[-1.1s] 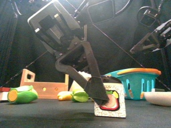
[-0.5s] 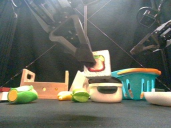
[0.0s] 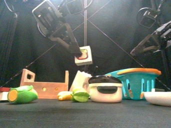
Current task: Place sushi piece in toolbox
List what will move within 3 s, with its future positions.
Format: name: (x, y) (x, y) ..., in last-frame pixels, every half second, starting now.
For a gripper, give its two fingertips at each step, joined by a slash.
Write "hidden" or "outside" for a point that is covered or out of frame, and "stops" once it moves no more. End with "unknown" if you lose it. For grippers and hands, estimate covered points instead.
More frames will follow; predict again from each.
square toy sushi piece: (83, 56) (74, 56) (64, 58) (56, 70) (49, 79) (49, 86) hidden
left gripper: (80, 56)/(80, 57) (71, 56)/(71, 57) (63, 58)/(63, 59) (55, 70)/(56, 69) (48, 76)/(50, 76) (47, 76)/(50, 74) (48, 75)/(51, 73)
right gripper: (130, 53)/(132, 56) (130, 54)/(132, 56) (130, 55)/(132, 57) (130, 55)/(132, 58) (130, 56)/(133, 58) stops

